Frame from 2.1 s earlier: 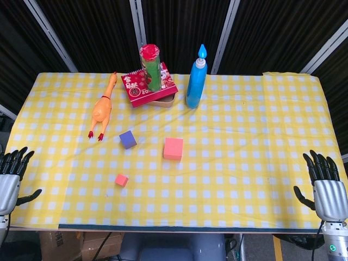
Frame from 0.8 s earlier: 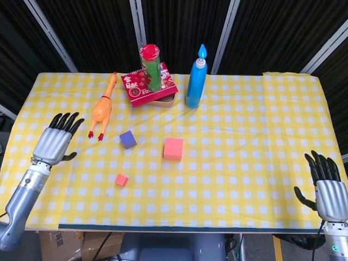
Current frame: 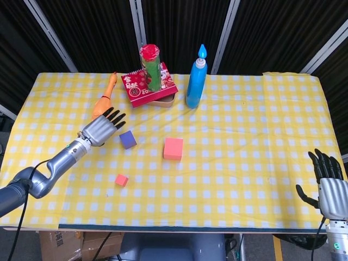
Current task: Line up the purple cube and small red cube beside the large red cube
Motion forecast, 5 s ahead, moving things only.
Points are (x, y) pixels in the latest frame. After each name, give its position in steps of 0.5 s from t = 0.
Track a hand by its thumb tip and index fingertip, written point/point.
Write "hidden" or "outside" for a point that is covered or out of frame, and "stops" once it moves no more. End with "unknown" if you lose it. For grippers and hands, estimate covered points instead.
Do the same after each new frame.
purple cube: (128, 140) (128, 140) (127, 143) (132, 139) (137, 140) (151, 146) (154, 147) (157, 148) (158, 148) stops
left robot hand: (103, 144)/(125, 122) (115, 145)/(136, 126) (119, 148)/(134, 132) (124, 145)/(133, 130) (130, 148)/(135, 131) (146, 154)/(148, 138) (149, 155)/(152, 138) (153, 155)/(155, 139) (154, 156)/(157, 138) (154, 156)/(158, 136) (144, 155)/(150, 133)

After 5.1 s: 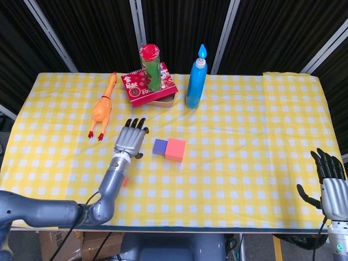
small red cube: (121, 181) (121, 181) (121, 181) (122, 181) (121, 173) (124, 156) (138, 142) (143, 143) (148, 143) (150, 145) (151, 145)
left robot hand: (142, 155)/(148, 132) (118, 171)/(126, 152) (111, 187)/(122, 170) (115, 187)/(123, 173) (116, 178)/(121, 166) (120, 161)/(124, 149) (134, 147)/(138, 136) (140, 148)/(143, 136) (144, 148)/(147, 136) (147, 151)/(150, 138) (144, 151)/(148, 137)

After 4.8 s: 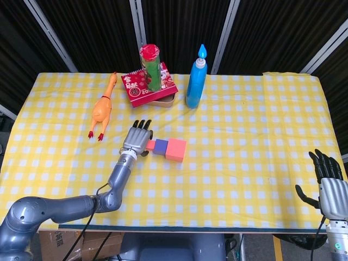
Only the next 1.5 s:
left robot hand: (148, 152)/(151, 138) (137, 150)/(142, 134) (138, 154)/(143, 140) (142, 155)/(148, 142)

